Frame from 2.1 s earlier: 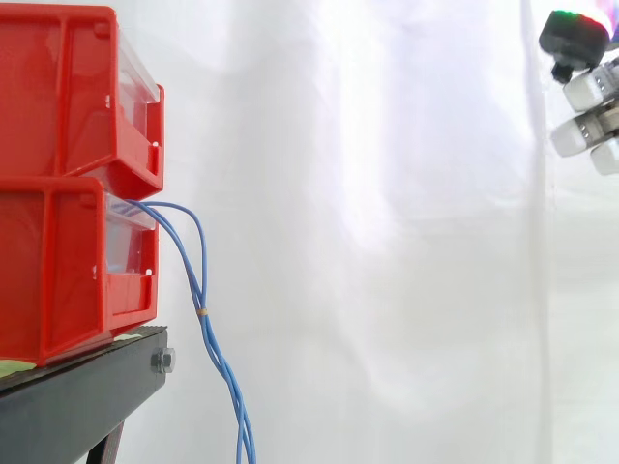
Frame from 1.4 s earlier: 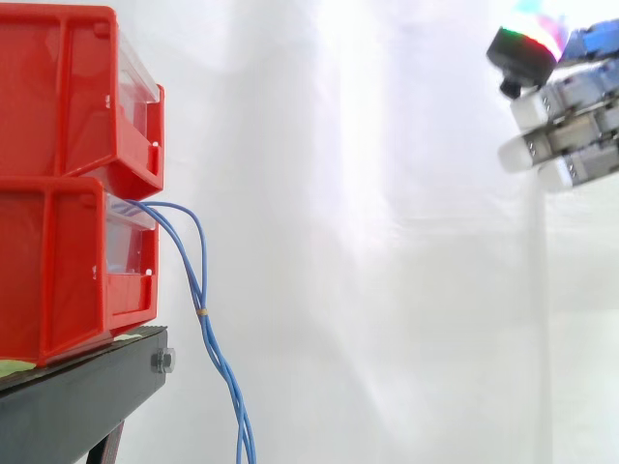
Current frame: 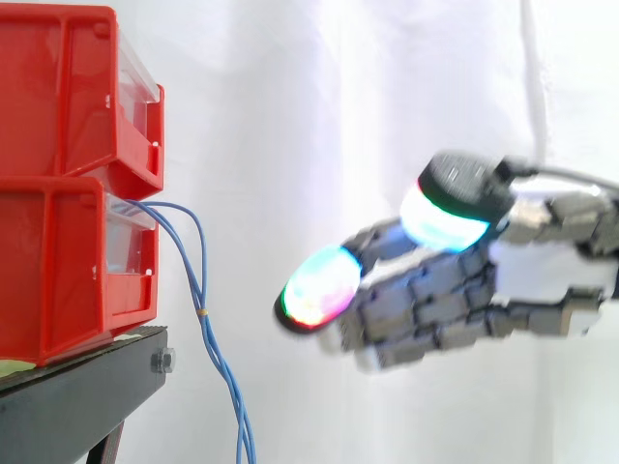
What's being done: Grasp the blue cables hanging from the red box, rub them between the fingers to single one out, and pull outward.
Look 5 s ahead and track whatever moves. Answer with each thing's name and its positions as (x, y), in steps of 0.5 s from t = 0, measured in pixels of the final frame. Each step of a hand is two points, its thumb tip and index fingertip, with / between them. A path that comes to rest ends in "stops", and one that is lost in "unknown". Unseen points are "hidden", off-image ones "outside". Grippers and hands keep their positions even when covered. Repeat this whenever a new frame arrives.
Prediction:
blue cable: (204, 304) (204, 304) (203, 304) (205, 299) (225, 285) (256, 267) (286, 251) (305, 242) (288, 250) (287, 243) (286, 236)
blue cable: (203, 319) (203, 319) (203, 318) (205, 313) (226, 297) (259, 277) (290, 257) (308, 245) (289, 255) (293, 245) (296, 234)
blue cable: (206, 321) (206, 321) (205, 320) (209, 314) (230, 299) (262, 279) (294, 259) (311, 246) (293, 256) (297, 246) (301, 236)
five-fingered robot hand: (435, 222)/(312, 298) (385, 322)/(260, 396) (355, 361)/(227, 434) (335, 329)/(210, 411) (325, 281)/(209, 366) (322, 236)/(218, 316) (324, 197)/(231, 273) (332, 185)/(251, 260) (309, 188)/(243, 260) (305, 185)/(236, 242) (302, 181)/(229, 224)

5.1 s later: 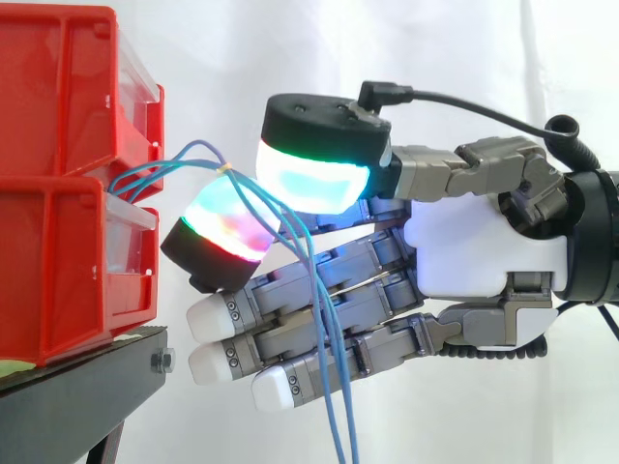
blue cable: (285, 235) (329, 184) (354, 173) (358, 176) (359, 174) (356, 198) (334, 218) (349, 209) (358, 211) (362, 216) (367, 221)
blue cable: (297, 232) (342, 184) (365, 170) (368, 173) (368, 174) (363, 195) (336, 218) (348, 216) (355, 219) (359, 224) (363, 229)
blue cable: (302, 234) (346, 186) (369, 173) (369, 178) (365, 181) (359, 202) (335, 225) (347, 221) (354, 225) (357, 230) (361, 236)
five-fingered robot hand: (301, 181)/(227, 220) (318, 106)/(241, 160) (331, 82)/(262, 146) (335, 87)/(277, 149) (337, 92)/(286, 147) (339, 120)/(287, 177) (361, 192)/(302, 236) (373, 182)/(312, 228) (377, 180)/(318, 229) (380, 184)/(323, 236) (383, 188)/(328, 243)

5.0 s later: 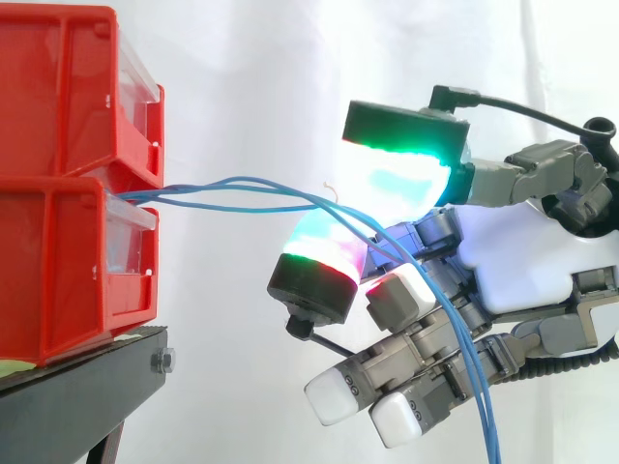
five-fingered robot hand: (383, 188)/(328, 243) (388, 177)/(326, 242) (393, 166)/(323, 242) (398, 155)/(321, 242) (389, 168)/(323, 242) (380, 182)/(325, 242) (374, 189)/(325, 241) (398, 206)/(327, 241) (397, 192)/(326, 242) (380, 179)/(326, 244) (372, 187)/(327, 248)

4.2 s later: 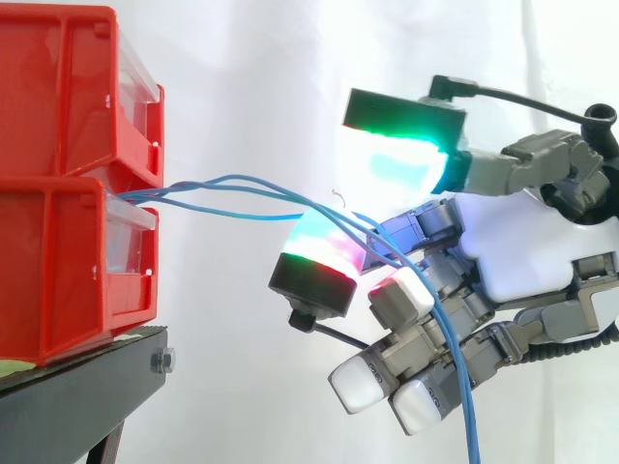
blue cable: (358, 216) (360, 220) (362, 224) (362, 229) (367, 221) (375, 204) (375, 209) (378, 218) (375, 216) (382, 204) (399, 189)
blue cable: (355, 229) (356, 232) (356, 235) (357, 243) (362, 241) (369, 224) (369, 225) (373, 231) (373, 226) (381, 211) (399, 192)
blue cable: (353, 236) (354, 238) (354, 241) (355, 249) (361, 247) (368, 230) (367, 234) (371, 239) (371, 233) (379, 217) (397, 196)
five-fingered robot hand: (384, 174)/(325, 242) (377, 182)/(326, 246) (369, 190)/(327, 250) (369, 192)/(331, 258) (377, 177)/(337, 252) (379, 161)/(340, 233) (381, 164)/(336, 240) (376, 171)/(343, 252) (374, 180)/(341, 252) (385, 176)/(341, 237) (394, 161)/(349, 214)

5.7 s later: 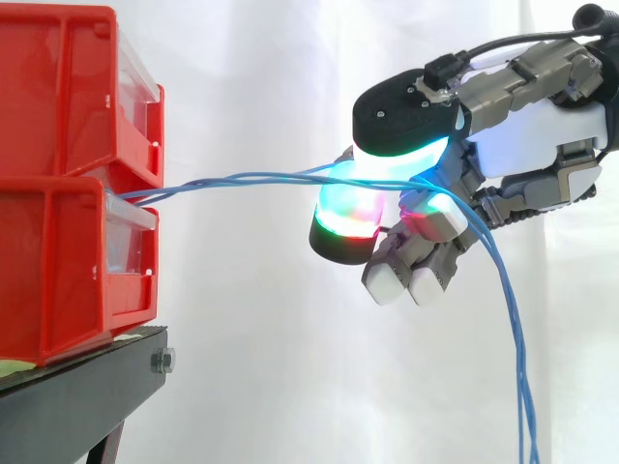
blue cable: (406, 179) (401, 190) (404, 186) (406, 182) (407, 180) (408, 180) (401, 174) (401, 178) (398, 174) (395, 170) (392, 166)
blue cable: (406, 186) (397, 207) (397, 202) (398, 197) (399, 197) (400, 197) (389, 210) (389, 214) (382, 214) (376, 215) (369, 216)
blue cable: (404, 188) (395, 209) (395, 204) (396, 199) (397, 199) (399, 199) (387, 214) (387, 217) (382, 221) (377, 226) (372, 231)
five-fingered robot hand: (393, 160)/(349, 203) (392, 185)/(356, 221) (395, 182)/(363, 215) (398, 179)/(369, 208) (400, 180)/(373, 206) (401, 182)/(376, 205) (403, 187)/(367, 201) (403, 193)/(366, 204) (402, 189)/(360, 197) (400, 184)/(355, 190) (399, 180)/(349, 184)

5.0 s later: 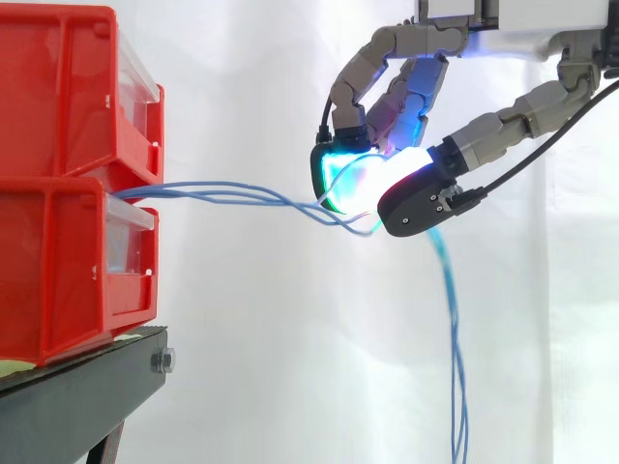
blue cable: (392, 166) (382, 163) (373, 161) (369, 158) (369, 154) (368, 148) (366, 142) (363, 118) (363, 116) (364, 119) (366, 121)
blue cable: (369, 216) (311, 245) (252, 274) (230, 284) (233, 281) (236, 279) (237, 276) (237, 276) (237, 276) (231, 281) (227, 284)
blue cable: (372, 231) (319, 264) (266, 296) (246, 308) (250, 305) (254, 303) (256, 302) (257, 302) (257, 301) (252, 305) (249, 308)
five-fingered robot hand: (399, 180)/(349, 184) (397, 174)/(346, 176) (396, 168)/(342, 168) (394, 164)/(340, 161) (392, 160)/(338, 156) (389, 156)/(336, 148) (384, 153)/(335, 139) (377, 131)/(327, 112) (378, 130)/(328, 109) (382, 126)/(327, 99) (384, 123)/(326, 91)

